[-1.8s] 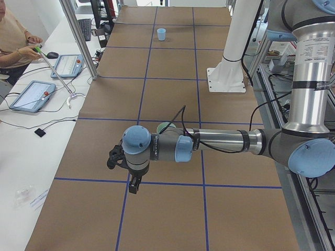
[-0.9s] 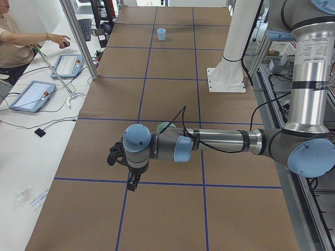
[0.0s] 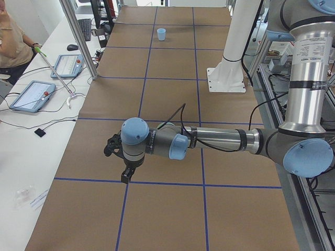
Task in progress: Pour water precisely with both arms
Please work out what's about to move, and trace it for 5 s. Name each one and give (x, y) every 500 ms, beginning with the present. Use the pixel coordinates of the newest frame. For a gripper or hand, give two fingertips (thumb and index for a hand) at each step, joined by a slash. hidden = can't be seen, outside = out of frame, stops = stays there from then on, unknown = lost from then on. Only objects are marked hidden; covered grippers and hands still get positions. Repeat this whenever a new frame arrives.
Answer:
pale green bowl: (166, 131) hidden hidden hidden (166, 131) (165, 123) (164, 112) (163, 101) (163, 89) (163, 76) (164, 76)
hand on the right: (34, 51)/(38, 52) (32, 52)/(36, 53) (30, 54)/(35, 54) (28, 54)/(33, 55) (27, 53)/(32, 54) stops
robot's left gripper: (128, 179)/(138, 162) (131, 164)/(140, 149) (142, 149)/(148, 135) (155, 142)/(159, 129) (164, 142)/(167, 131) (167, 139)/(167, 139) (165, 133)/(165, 133) (161, 112)/(161, 111) (162, 92)/(162, 92) (163, 81)/(163, 80) (164, 80)/(164, 79)

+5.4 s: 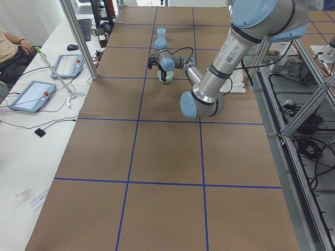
robot's left gripper: (165, 81)/(165, 78) (160, 81)/(161, 72) (153, 88)/(156, 79) (136, 111)/(144, 101) (124, 151)/(135, 137) (125, 176)/(136, 159) stops
robot's right gripper: (162, 6)/(162, 1) (162, 6)/(162, 2) (161, 8)/(162, 3) (161, 10)/(162, 5) (161, 11)/(162, 7) (160, 17)/(164, 13) (160, 28)/(166, 23) (161, 34)/(168, 29) (161, 38)/(169, 33) (161, 39)/(169, 34) (158, 37)/(166, 33)

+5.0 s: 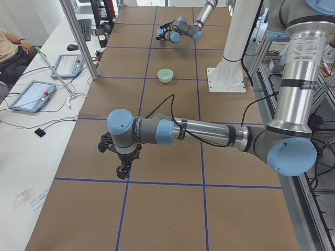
light blue cup: (161, 35) (160, 34) (159, 33) (156, 31) (157, 34) (157, 36) (160, 40) (164, 45) (167, 48) (168, 51) (169, 53)
robot's left gripper: (127, 177)/(137, 159) (127, 176)/(137, 159) (127, 176)/(137, 159) (127, 176)/(137, 159) (127, 176)/(137, 159) (128, 177)/(137, 159) (128, 177)/(138, 160) (128, 177)/(138, 160) (133, 181)/(139, 161) (136, 184)/(142, 164) (138, 183)/(143, 164)
robot's right gripper: (158, 37)/(166, 33) (157, 36)/(164, 32) (156, 34)/(162, 32) (152, 31)/(158, 28) (151, 31)/(156, 26) (153, 39)/(156, 34) (156, 46)/(157, 41) (163, 51)/(160, 46) (171, 56)/(166, 52) (175, 58)/(169, 55) (173, 61)/(167, 57)

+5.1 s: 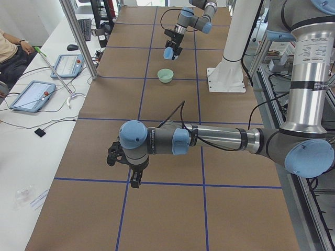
light blue cup: (169, 53) (169, 56) (168, 58) (168, 60) (169, 60) (168, 59) (167, 58) (166, 57) (164, 55) (160, 51) (156, 45)
robot's right gripper: (172, 61)/(166, 57) (170, 62)/(165, 58) (170, 65)/(165, 61) (171, 67)/(166, 63) (173, 67)/(168, 62) (174, 66)/(169, 61) (173, 67)/(168, 63) (169, 65)/(165, 62) (163, 62)/(161, 59) (158, 58)/(158, 54) (152, 50)/(154, 46)

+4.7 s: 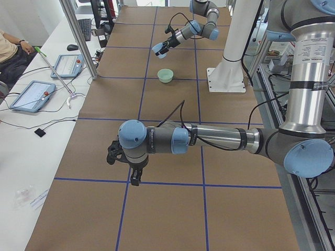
light blue cup: (159, 50) (155, 42) (150, 34) (154, 31) (155, 32) (156, 33) (156, 34) stops
robot's right gripper: (156, 55)/(157, 51) (150, 47)/(153, 43) (146, 36)/(150, 33) (150, 32)/(154, 29) (152, 34)/(156, 30) (152, 34)/(157, 30) (152, 36)/(158, 31) (154, 38)/(159, 33) (157, 41)/(163, 36) (161, 41)/(167, 36) (160, 44)/(165, 38)

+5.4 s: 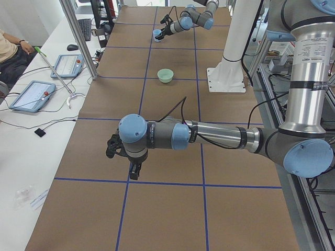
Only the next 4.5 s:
robot's left gripper: (137, 175)/(142, 156) (137, 175)/(143, 155) (137, 175)/(143, 156) (137, 175)/(143, 156) (135, 170)/(140, 151) (128, 153)/(132, 135) (128, 126)/(131, 111) (135, 105)/(137, 92) (149, 93)/(150, 82) (158, 89)/(158, 79)
robot's right gripper: (155, 38)/(161, 31) (147, 28)/(151, 21) (143, 14)/(145, 6) outside outside (157, 2)/outside stops

